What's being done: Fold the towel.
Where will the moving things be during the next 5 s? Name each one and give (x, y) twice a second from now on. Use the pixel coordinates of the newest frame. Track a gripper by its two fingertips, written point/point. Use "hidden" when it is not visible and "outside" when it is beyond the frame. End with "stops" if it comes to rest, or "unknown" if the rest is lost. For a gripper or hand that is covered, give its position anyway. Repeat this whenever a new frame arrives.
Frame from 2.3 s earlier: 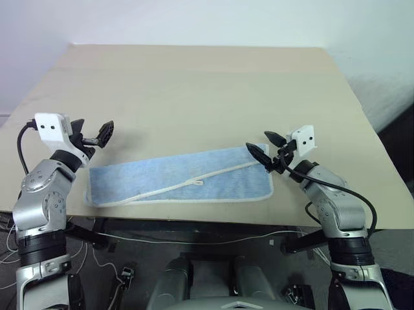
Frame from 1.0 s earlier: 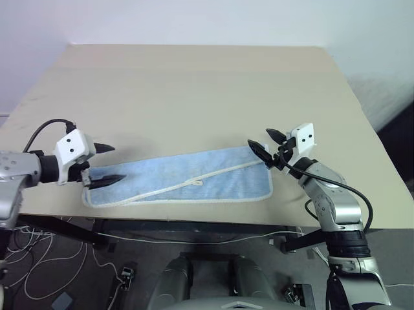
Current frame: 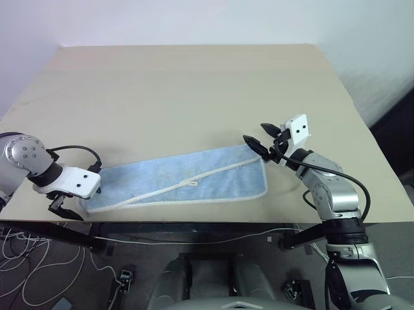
left gripper: (100, 192)/(84, 220) (102, 192)/(93, 208) (104, 187)/(100, 196) (105, 178)/(104, 181) (105, 178)/(105, 181) (105, 178)/(105, 182) (116, 168)/(116, 172) (118, 164)/(116, 183) (112, 178)/(109, 197) (105, 192)/(98, 216) (103, 200)/(99, 213)
right gripper: (261, 124)/(243, 136) (262, 124)/(245, 136) (264, 123)/(247, 137) (264, 125)/(248, 141) (260, 133)/(250, 152) (256, 142)/(252, 158) (252, 149)/(252, 152) stops

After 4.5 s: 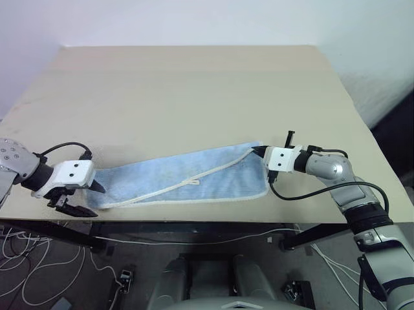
light blue towel: (179, 178) (179, 178) (179, 178) (179, 178) (179, 178) (178, 178) (182, 167) (194, 101) (191, 117) (186, 154) (186, 153)
left gripper: (105, 192)/(98, 216) (103, 200)/(99, 213) (102, 205)/(101, 211) (107, 197)/(100, 214) (107, 206)/(106, 209) (109, 179)/(109, 183) (110, 139)/(110, 143) (96, 72)/(96, 75) (88, 116)/(88, 120) (88, 157)/(88, 160) (101, 142)/(102, 145)
right gripper: (252, 147)/(252, 150) (251, 147)/(252, 150) (251, 147)/(251, 150) (250, 148)/(251, 151) (250, 148)/(250, 151) (250, 146)/(250, 149) (261, 124)/(261, 128) (295, 61)/(295, 65) (292, 113)/(292, 116) (278, 162)/(278, 165) (272, 142)/(272, 145)

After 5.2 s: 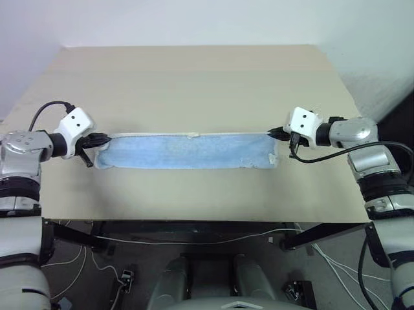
light blue towel: (187, 151) (188, 151) (187, 151) (187, 151) (187, 151) (202, 151) (220, 150) (228, 150) (220, 150) (212, 150) (210, 150)
left gripper: (111, 136)/(111, 139) (115, 134)/(119, 140) (96, 123)/(119, 141) (118, 120)/(136, 142) (168, 147)/(177, 172) (174, 150)/(183, 175) (179, 154)/(188, 180) (179, 154)/(189, 180) (178, 153)/(190, 179) (177, 153)/(190, 177) (171, 153)/(180, 170)
right gripper: (268, 131)/(268, 134) (267, 130)/(267, 133) (283, 105)/(272, 133) (267, 147)/(270, 152) (255, 157)/(265, 173) (271, 152)/(277, 164) (293, 153)/(296, 159) (292, 147)/(292, 154) (266, 144)/(261, 154) (239, 141)/(231, 154) (238, 134)/(232, 142)

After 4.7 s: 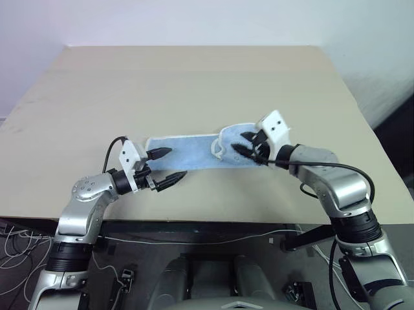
light blue towel: (210, 150) (210, 150) (210, 150) (210, 150) (210, 150) (210, 150) (213, 151) (215, 151) (206, 149) (197, 147) (194, 147)
left gripper: (173, 149)/(188, 171) (170, 156)/(175, 169) (166, 155)/(164, 164) (162, 150)/(159, 159) (153, 153)/(152, 158) (143, 154)/(142, 164) (150, 151)/(146, 170) (158, 142)/(153, 160) (159, 133)/(156, 146) (160, 124)/(159, 131) (178, 128)/(178, 132)
right gripper: (240, 134)/(231, 145) (236, 135)/(232, 141) (239, 121)/(237, 123) (245, 102)/(243, 105) (244, 109)/(242, 112) (241, 115)/(240, 117) (240, 118)/(238, 121) (241, 119)/(239, 122) (243, 120)/(241, 123) (245, 122)/(244, 124) (251, 124)/(249, 127)

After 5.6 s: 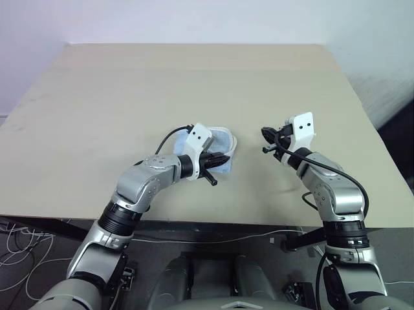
light blue towel: (202, 150) (201, 150) (201, 149) (200, 150) (199, 150) (195, 150) (191, 150) (201, 142) (282, 124) (318, 138) (318, 143)
left gripper: (228, 156)/(230, 158) (212, 147)/(215, 150) (193, 139)/(193, 141) (174, 138)/(175, 140) (163, 138)/(164, 140) (162, 142)/(163, 144) (162, 145)/(163, 147) (163, 146)/(164, 149) (171, 146)/(172, 149) (187, 148)/(187, 150) (192, 148)/(192, 150)
right gripper: (263, 128)/(261, 130) (239, 133)/(238, 136) (210, 140)/(209, 142) (228, 143)/(222, 147) (229, 143)/(227, 147) (214, 147)/(218, 152) (203, 149)/(208, 154) (212, 142)/(215, 146) (292, 120)/(293, 126) (325, 147)/(325, 153) (325, 148)/(327, 161)

